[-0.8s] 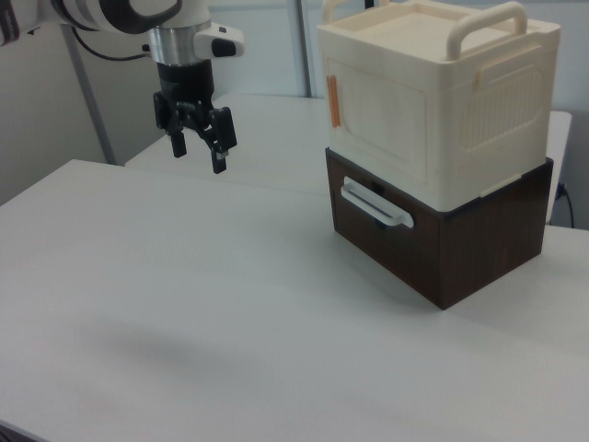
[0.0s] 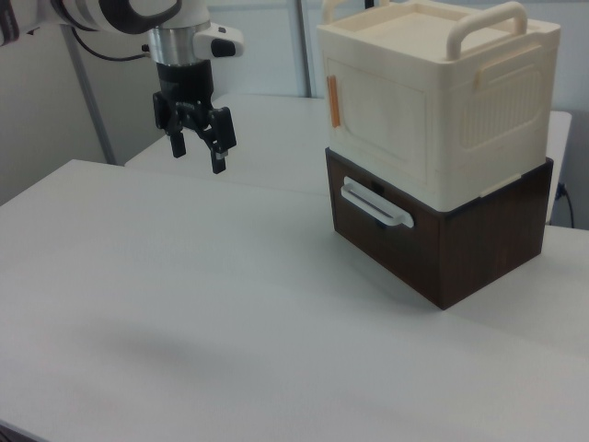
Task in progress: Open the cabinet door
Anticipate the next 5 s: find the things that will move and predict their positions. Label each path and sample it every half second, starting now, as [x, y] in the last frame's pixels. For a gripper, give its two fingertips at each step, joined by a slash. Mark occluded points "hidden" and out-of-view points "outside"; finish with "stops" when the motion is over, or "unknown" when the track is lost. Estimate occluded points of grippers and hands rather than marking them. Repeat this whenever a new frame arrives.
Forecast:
cream cabinet door with orange handle: [375, 118] [375, 118] [375, 118] [375, 118] [375, 118] [375, 118] [375, 118] [375, 118] [373, 119] [361, 126] [349, 134]
gripper: [220, 171]/[183, 157] [222, 168]/[186, 154] [228, 159]/[191, 146] [264, 135]/[231, 119] [308, 95]/[276, 81] [333, 105]/[306, 94] [348, 95]/[328, 90] [338, 93]/[332, 91] [334, 94]/[330, 92] [314, 105]/[309, 103] [275, 146]/[266, 141]

